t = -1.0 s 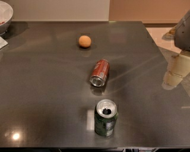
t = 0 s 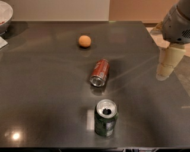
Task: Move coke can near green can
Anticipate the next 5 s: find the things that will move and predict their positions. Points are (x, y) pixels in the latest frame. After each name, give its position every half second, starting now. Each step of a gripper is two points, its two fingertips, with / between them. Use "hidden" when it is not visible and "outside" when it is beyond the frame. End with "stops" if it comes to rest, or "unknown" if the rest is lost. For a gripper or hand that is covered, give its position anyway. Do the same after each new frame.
red coke can: (100, 73) (100, 73) (100, 73) (100, 73) (100, 73) (100, 73) (100, 73) (101, 73) (104, 76) (106, 81) (106, 84)
robot gripper: (150, 33)/(160, 80) (131, 33)/(149, 74) (111, 36)/(135, 72) (97, 43)/(127, 72) (83, 49)/(119, 72) (86, 57)/(115, 73) (90, 64)/(111, 74) (94, 69)/(109, 76) (96, 70)/(113, 78) (99, 75)/(116, 84) (99, 78)/(116, 87)

